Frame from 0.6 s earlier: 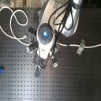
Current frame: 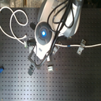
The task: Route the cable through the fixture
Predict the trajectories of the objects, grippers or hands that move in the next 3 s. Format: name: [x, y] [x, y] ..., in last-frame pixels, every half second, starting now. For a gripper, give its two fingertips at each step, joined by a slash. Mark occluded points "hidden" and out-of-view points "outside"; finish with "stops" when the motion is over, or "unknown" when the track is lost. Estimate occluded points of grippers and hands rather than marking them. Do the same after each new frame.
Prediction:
white cable: [36, 40] [36, 40] [36, 41] [36, 41] stops
robot's right gripper: [48, 43]/[49, 42] [49, 43]/[50, 42] [50, 43]/[50, 42] [51, 44]/[52, 43] [54, 43]/[55, 43] [54, 41]/[55, 41] [53, 41]/[54, 41]

